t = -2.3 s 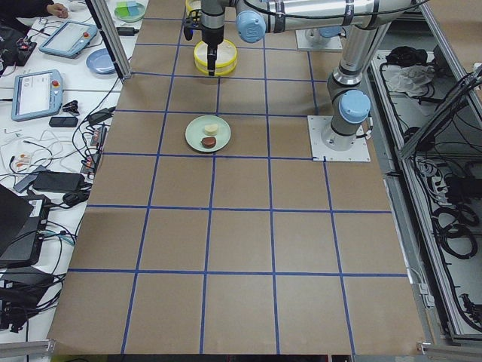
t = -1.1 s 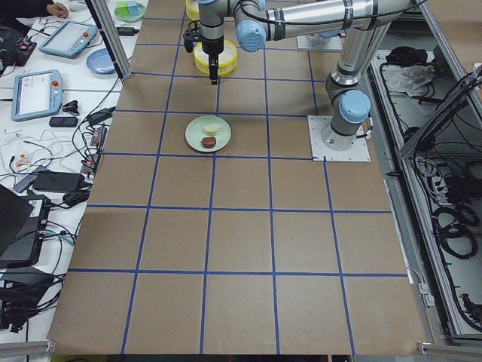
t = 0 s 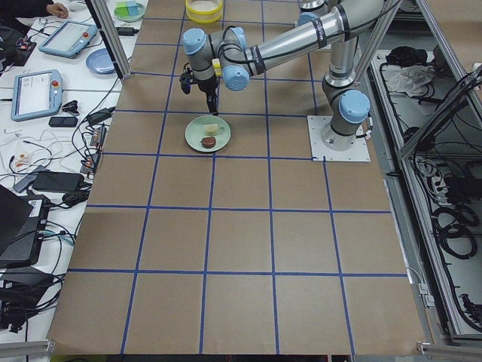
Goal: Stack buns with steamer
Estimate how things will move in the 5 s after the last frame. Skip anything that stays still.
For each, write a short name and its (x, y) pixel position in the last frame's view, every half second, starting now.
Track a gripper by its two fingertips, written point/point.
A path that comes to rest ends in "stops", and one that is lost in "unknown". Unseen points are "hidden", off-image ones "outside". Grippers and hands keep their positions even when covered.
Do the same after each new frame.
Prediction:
white bun: (211, 129) (211, 129) (211, 129) (211, 129) (202, 114) hidden hidden hidden hidden hidden hidden
robot's left gripper: (216, 114)/(215, 99) (218, 126)/(214, 111) (217, 132)/(213, 117) (216, 132)/(214, 124) (206, 118)/(205, 116) (207, 84)/(207, 83) (215, 61)/(214, 59) (213, 57)/(213, 56) (216, 63)/(212, 51) (219, 60)/(213, 45) (211, 60)/(206, 43)

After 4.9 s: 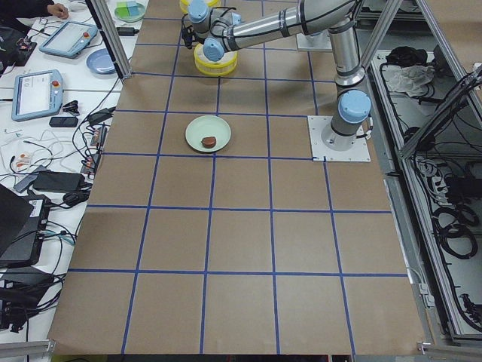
brown bun: (209, 142) (209, 142) (209, 142) (209, 142) (209, 142) (208, 140) (206, 135) (204, 125) (201, 93) (201, 63) (204, 44)
yellow steamer tier: (200, 3) (204, 18) (208, 30) (210, 35) (211, 40) (213, 43) stops
robot's left gripper: (212, 58)/(207, 41) (202, 83)/(202, 66) (205, 110)/(204, 94) (212, 132)/(209, 117) (211, 144)/(208, 129) (212, 148)/(209, 133) (212, 146)/(211, 138) (207, 133)/(206, 130) (202, 102)/(202, 99) (202, 65)/(201, 63) (209, 45)/(208, 42)
robot's right gripper: outside (207, 5)/(207, 4) (214, 21)/(214, 20) (218, 26)/(219, 25) (218, 30)/(219, 29) (219, 31)/(220, 30) (220, 32)/(221, 31) (220, 34)/(222, 29) (215, 20)/(219, 10) outside outside

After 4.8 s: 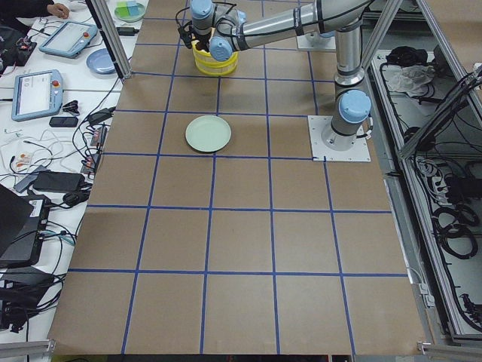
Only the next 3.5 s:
brown bun: (202, 46) (208, 42) (213, 37) hidden hidden hidden hidden (215, 36)
robot's left gripper: (204, 49)/(203, 47) (216, 45)/(214, 40) (222, 47)/(213, 31) (217, 45)/(210, 28) (204, 60)/(204, 43) (202, 73)/(204, 57) (212, 71)/(214, 55) (218, 66)/(220, 51)

